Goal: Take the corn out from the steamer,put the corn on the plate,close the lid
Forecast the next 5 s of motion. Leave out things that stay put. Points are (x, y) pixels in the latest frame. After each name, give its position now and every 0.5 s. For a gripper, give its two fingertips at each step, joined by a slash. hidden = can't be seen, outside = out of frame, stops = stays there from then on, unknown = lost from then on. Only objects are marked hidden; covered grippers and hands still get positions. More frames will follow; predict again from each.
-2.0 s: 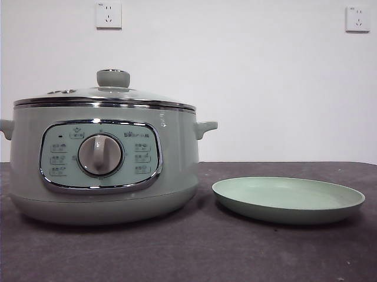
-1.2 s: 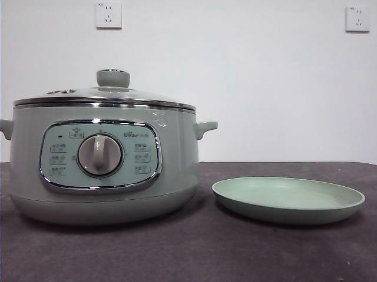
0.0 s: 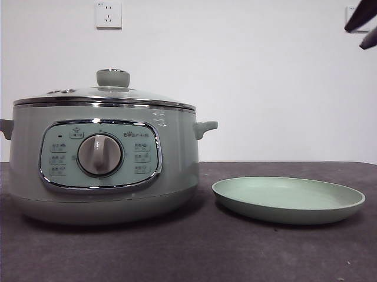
glass steamer lid with knob: (105, 95) (105, 95) (105, 95) (105, 94) (105, 90) (50, 0) hidden hidden hidden hidden hidden
left gripper: outside (29, 32)/(33, 28) (82, 58)/(121, 39) (98, 85)/(136, 77) (103, 79)/(130, 76) outside outside outside outside outside outside
right gripper: (346, 30)/(361, 48) (330, 12)/(373, 61) (330, 12)/(373, 61) (327, 10)/(370, 59) (316, 1)/(355, 50) (200, 13)/(241, 57) (123, 52)/(171, 78) (103, 120)/(148, 127) (106, 146)/(137, 150) (113, 137)/(133, 135) (138, 82)/(161, 75)

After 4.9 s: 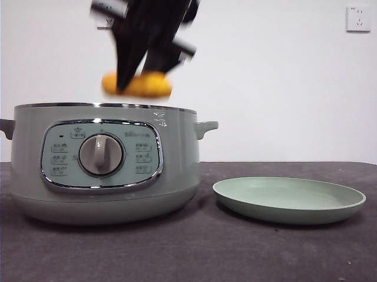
glass steamer lid with knob: hidden (44, 3) (56, 12) (57, 11) (58, 11) (65, 19) (85, 49) (105, 92) (106, 92) (103, 94) (104, 95)
yellow corn cob: (137, 85) (225, 38) (276, 68) (276, 152) (278, 178) (279, 193) stops
left gripper: outside outside outside outside outside outside (79, 27)/(108, 25) (103, 81)/(130, 77) (103, 82)/(131, 78) (101, 84)/(129, 81) (75, 28)/(107, 18)
right gripper: (120, 92)/(143, 86) (208, 45)/(230, 36) (257, 80)/(282, 67) (258, 162)/(282, 151) (255, 185)/(286, 175) (253, 173)/(289, 167) (262, 109)/(300, 110) (295, 70)/(335, 74) (300, 71)/(339, 76) (300, 72)/(340, 76) (306, 42)/(335, 47)

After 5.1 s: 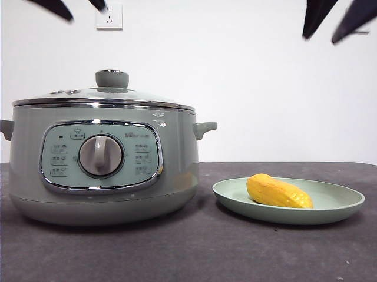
left gripper: (71, 20)/(104, 9) (15, 33)/(24, 27) (3, 34)/(6, 28) (1, 32)/(5, 26) outside outside outside outside outside outside outside
right gripper: (306, 38)/(334, 43) (350, 30)/(359, 35) (358, 28)/(362, 34) (358, 29)/(362, 35) (359, 31)/(363, 37) (359, 32)/(363, 38) (359, 33)/(363, 39) (359, 33)/(363, 39) (362, 31)/(367, 37) outside outside

